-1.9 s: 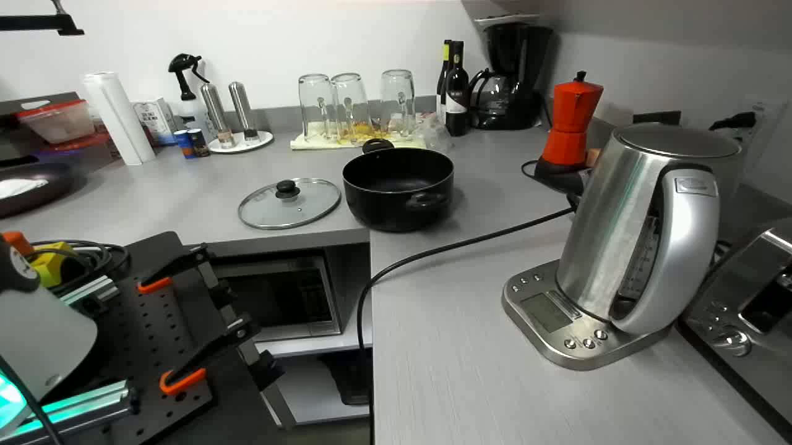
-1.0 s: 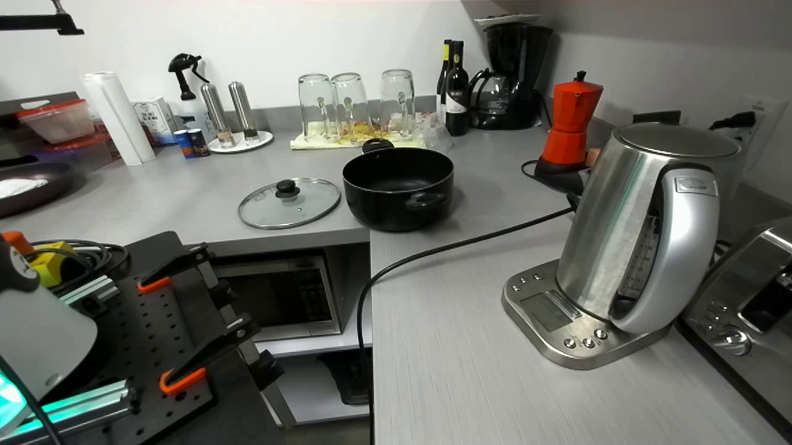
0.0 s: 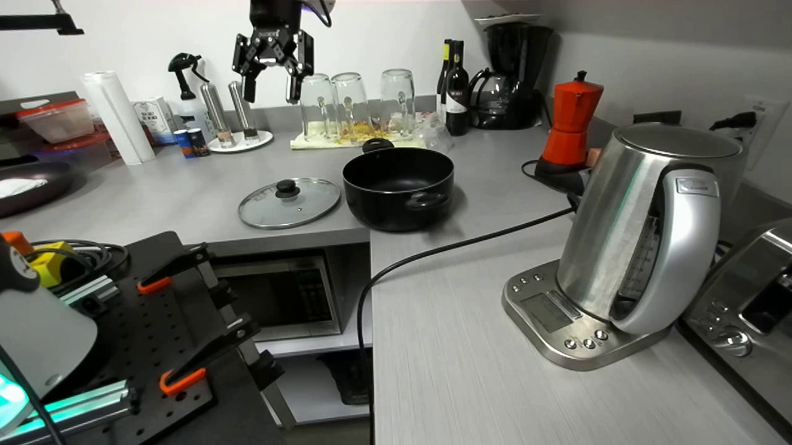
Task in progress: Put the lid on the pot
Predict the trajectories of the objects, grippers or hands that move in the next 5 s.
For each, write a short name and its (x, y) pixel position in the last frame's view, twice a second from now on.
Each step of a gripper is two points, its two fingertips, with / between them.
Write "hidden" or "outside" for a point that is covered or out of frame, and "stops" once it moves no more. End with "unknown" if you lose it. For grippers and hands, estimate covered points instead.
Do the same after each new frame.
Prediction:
glass lid with black knob: (290, 203) (290, 203) (290, 203) (290, 203) (290, 203) (290, 203) (290, 203) (289, 202) (288, 198) (287, 194) (288, 171)
gripper: (293, 104)/(253, 104) (310, 129)/(269, 134) (312, 149)/(273, 153) (312, 175)/(273, 176) (301, 182)/(263, 184) (301, 176)/(266, 180) (302, 180)/(267, 184) (300, 186)/(270, 190) (297, 187)/(277, 190) (296, 180)/(277, 183) (294, 155)/(275, 159)

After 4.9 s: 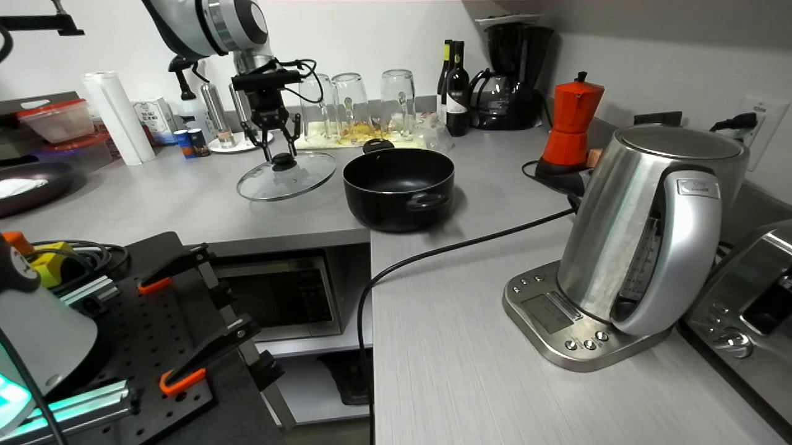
glass lid with black knob: (286, 176) (304, 146) (338, 125) (356, 124) (374, 122) (382, 133) (396, 137) (396, 150) (398, 156) stops
gripper: (293, 159)/(274, 163) (309, 128)/(289, 133) (341, 106)/(321, 112) (373, 93)/(352, 98) (379, 103)/(358, 107) (390, 114)/(369, 116) (404, 120)/(383, 120) (404, 133)/(383, 132) (406, 139)/(386, 138) stops

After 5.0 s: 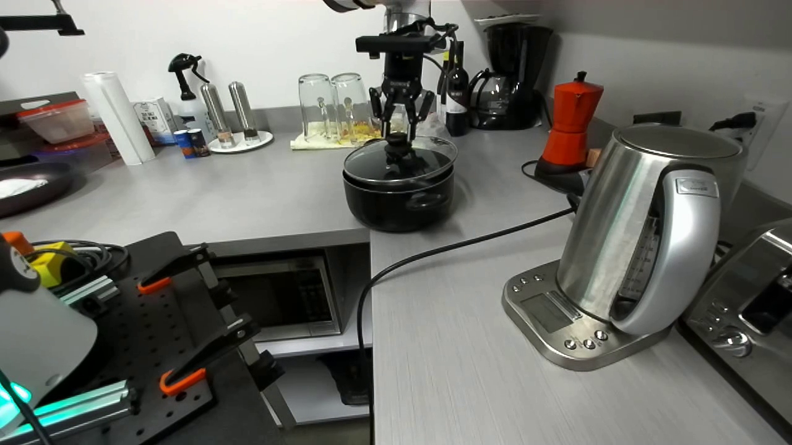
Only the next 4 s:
gripper: (409, 143)/(389, 141) (407, 148)/(387, 146) (407, 150)/(387, 148) (407, 151)/(387, 149) (405, 152)/(384, 150) (402, 155)/(382, 152) (404, 156)/(379, 152) (410, 151)/(372, 147) (421, 129)/(381, 130)

